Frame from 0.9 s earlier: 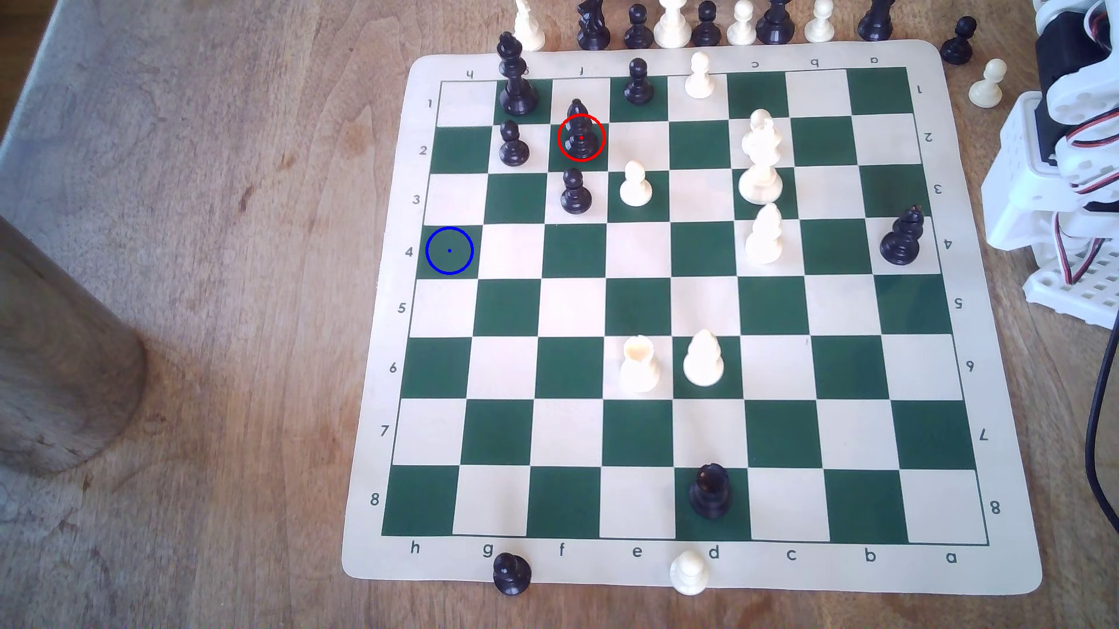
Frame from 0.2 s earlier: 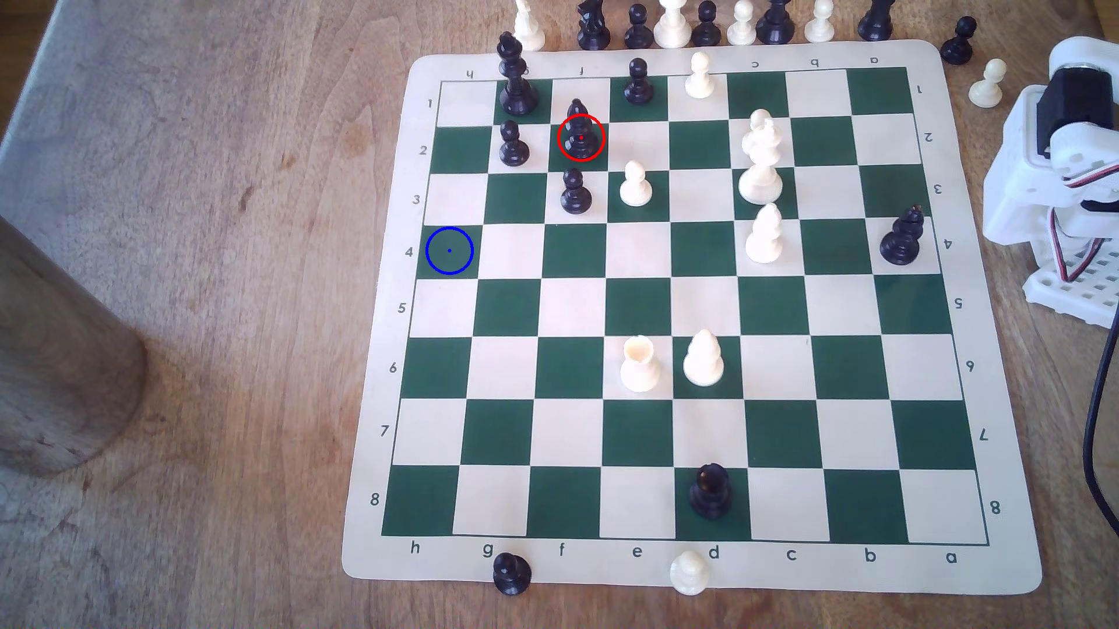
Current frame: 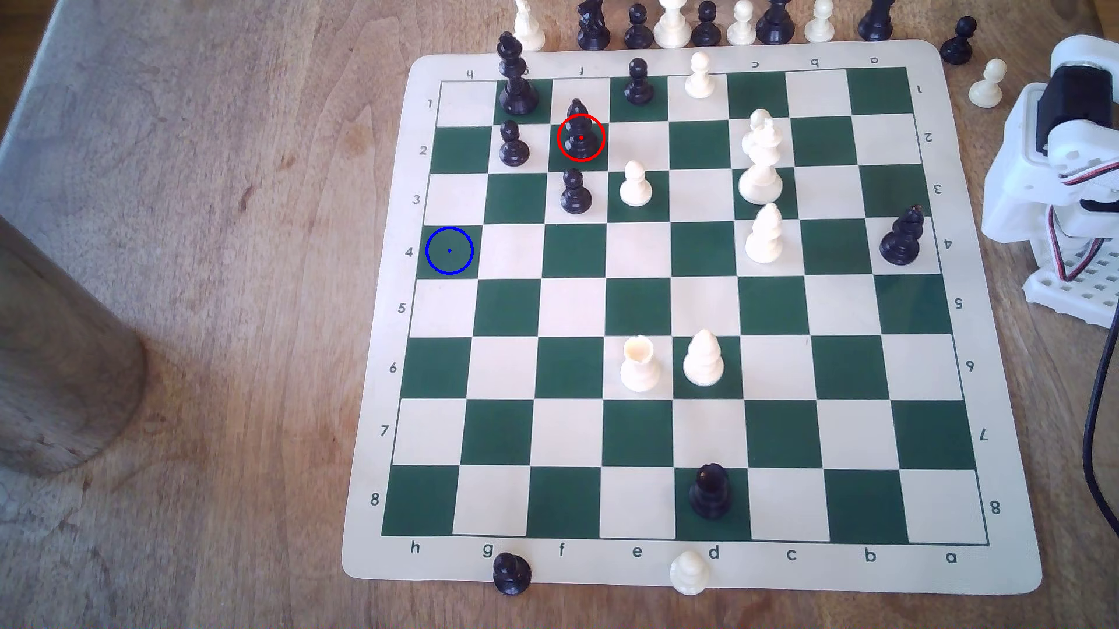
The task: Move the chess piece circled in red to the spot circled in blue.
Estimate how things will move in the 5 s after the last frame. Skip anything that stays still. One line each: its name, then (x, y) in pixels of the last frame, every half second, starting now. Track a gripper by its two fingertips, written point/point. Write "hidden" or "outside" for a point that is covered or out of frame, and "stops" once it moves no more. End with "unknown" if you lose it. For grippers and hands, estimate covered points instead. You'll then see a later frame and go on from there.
black chess bishop: (579, 131) (579, 131) (579, 131) (579, 131) (579, 131) (579, 131) (579, 131) (579, 131) (558, 111) (481, 156) (441, 205)
gripper: outside outside (589, 3)/(589, 3) (574, 63)/(567, 74) (558, 83)/(548, 97) (564, 97)/(554, 111) (571, 111)/(563, 125) (569, 109)/(564, 117) (562, 70)/(557, 78) (469, 126)/(466, 137) (432, 189)/(429, 199)

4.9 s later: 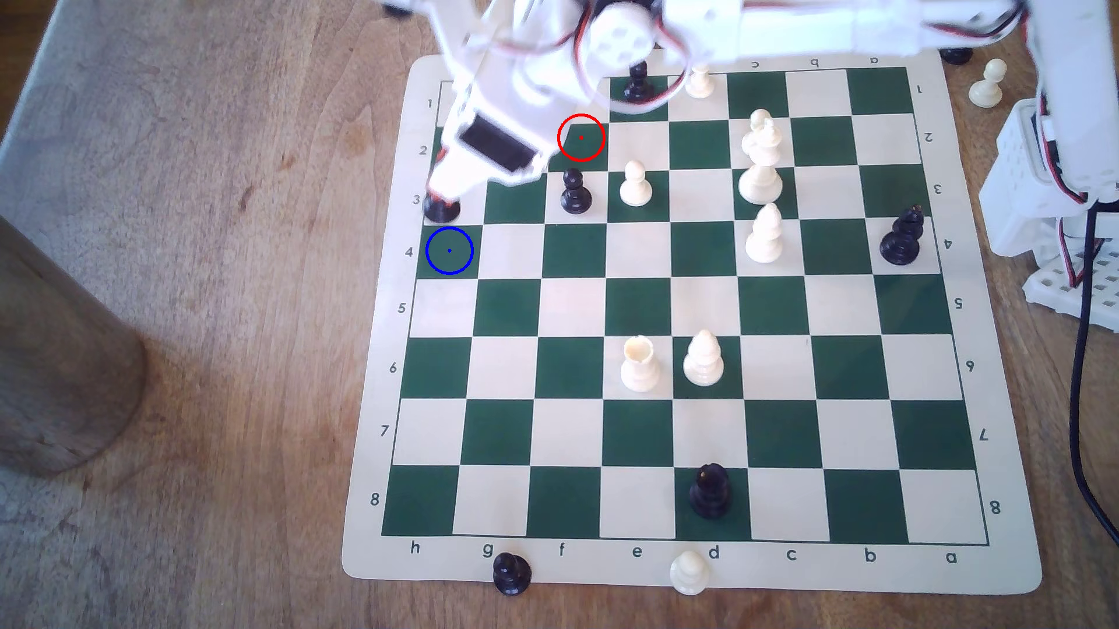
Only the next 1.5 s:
black chess bishop: (441, 199) (441, 227) (444, 239) (446, 240)
gripper: (436, 174)/(433, 184) (435, 212)/(432, 222) (426, 201)/(424, 211) (436, 210)/(434, 220)

